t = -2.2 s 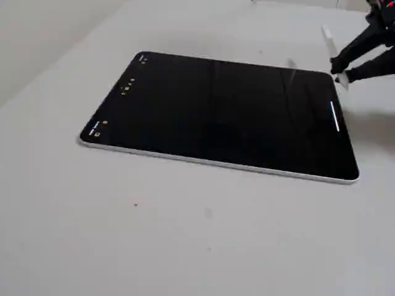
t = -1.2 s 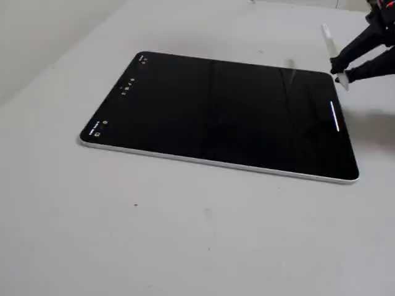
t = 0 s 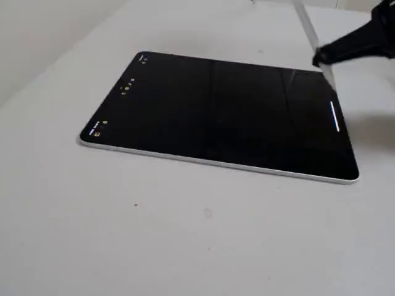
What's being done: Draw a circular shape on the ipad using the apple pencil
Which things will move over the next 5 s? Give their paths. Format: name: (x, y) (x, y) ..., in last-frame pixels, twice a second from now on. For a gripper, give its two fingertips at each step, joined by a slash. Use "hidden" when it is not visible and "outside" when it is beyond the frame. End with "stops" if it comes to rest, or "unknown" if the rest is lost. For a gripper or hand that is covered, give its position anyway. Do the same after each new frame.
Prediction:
white Apple Pencil: (314, 43) (262, 35) (197, 43) (189, 48) (187, 52) (190, 54) (197, 54) (200, 52) (199, 47) (193, 47) (189, 48)
black robot gripper: (314, 63)/(317, 59) (256, 53)/(259, 47) (194, 70)/(196, 62) (187, 77)/(188, 70) (186, 82)/(186, 76) (189, 87)/(188, 81) (196, 89)/(195, 83) (199, 86)/(199, 80) (196, 79)/(196, 73) (190, 79)/(190, 72) (186, 80)/(186, 74)

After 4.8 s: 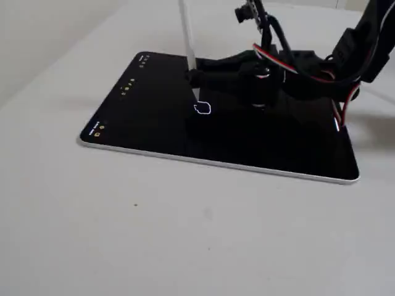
white Apple Pencil: (189, 46) (188, 51) (191, 54) (201, 37) (224, 9) (249, 5) hidden (359, 22) (359, 33) (358, 51) (357, 65)
black robot gripper: (186, 78)/(186, 72) (186, 83)/(185, 77) (188, 88)/(188, 82) (198, 64)/(198, 58) (216, 17)/(219, 12) (240, 7)/(244, 5) outside (357, 36)/(361, 47) (356, 47)/(361, 57) (355, 65)/(360, 74) (354, 80)/(360, 88)

